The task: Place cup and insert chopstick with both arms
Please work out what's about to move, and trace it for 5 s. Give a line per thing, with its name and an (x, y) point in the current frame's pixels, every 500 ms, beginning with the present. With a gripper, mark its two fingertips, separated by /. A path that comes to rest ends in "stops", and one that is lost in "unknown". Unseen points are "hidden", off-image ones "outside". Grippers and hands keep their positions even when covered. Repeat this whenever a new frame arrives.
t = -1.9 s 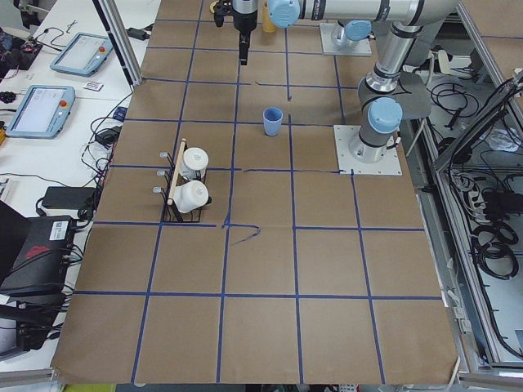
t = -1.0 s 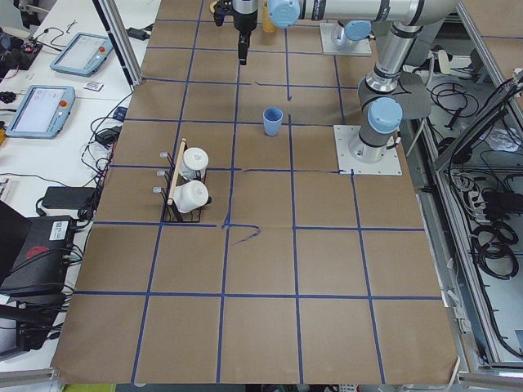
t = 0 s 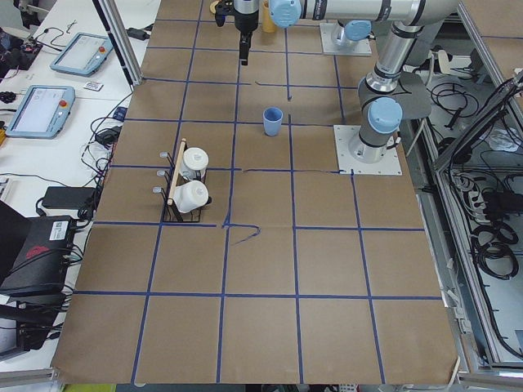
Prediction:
light blue cup: (272, 121) (272, 121) (272, 121) (272, 121) (272, 121) (272, 121) (272, 121) (271, 121) (255, 110) (236, 98) (217, 85)
robot's left gripper: (246, 66)/(249, 50) (247, 67)/(250, 51) (253, 75)/(255, 59) (274, 98)/(276, 82) (279, 108)/(282, 92) (278, 113)/(284, 99) (279, 112)/(282, 105) (277, 112)/(277, 112) (267, 104)/(267, 103) (245, 90)/(245, 90) (216, 74)/(216, 74)
robot's right gripper: outside outside outside outside outside outside outside outside outside outside (286, 1)/outside

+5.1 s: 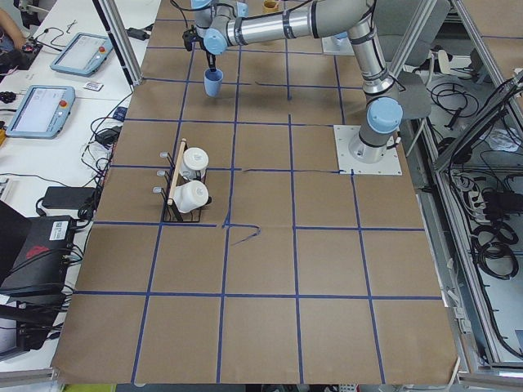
light blue cup: (213, 82) (214, 79) (215, 75) stops
pink chopstick: hidden hidden hidden hidden hidden hidden hidden hidden hidden (223, 21) (224, 36)
robot's left gripper: (214, 72)/(213, 72) (209, 68)/(208, 68) (214, 66)/(214, 65) (215, 61)/(214, 61) (216, 63)/(215, 62) (215, 64)/(214, 60) (211, 64)/(210, 51) (222, 66)/(225, 52) (238, 73)/(244, 59) (232, 71)/(239, 57) (229, 66)/(235, 52)
robot's right gripper: (286, 1)/outside outside outside outside outside outside outside outside outside (238, 7)/(239, 6) (238, 23)/(238, 22)

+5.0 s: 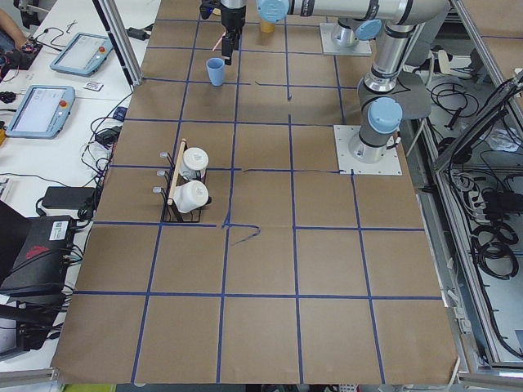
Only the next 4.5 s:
pink chopstick: (224, 36) (228, 37) (232, 38) (233, 41) (228, 47) (224, 51) stops
robot's left gripper: (228, 66)/(235, 52) (231, 65)/(235, 49) (231, 64)/(234, 47) (227, 63)/(230, 46) stops
robot's right gripper: (238, 22)/(238, 21) (236, 37)/(237, 36) (238, 42)/(239, 41) (232, 43)/(233, 42) (227, 43)/(231, 37) (221, 21)/(222, 10) outside outside outside outside

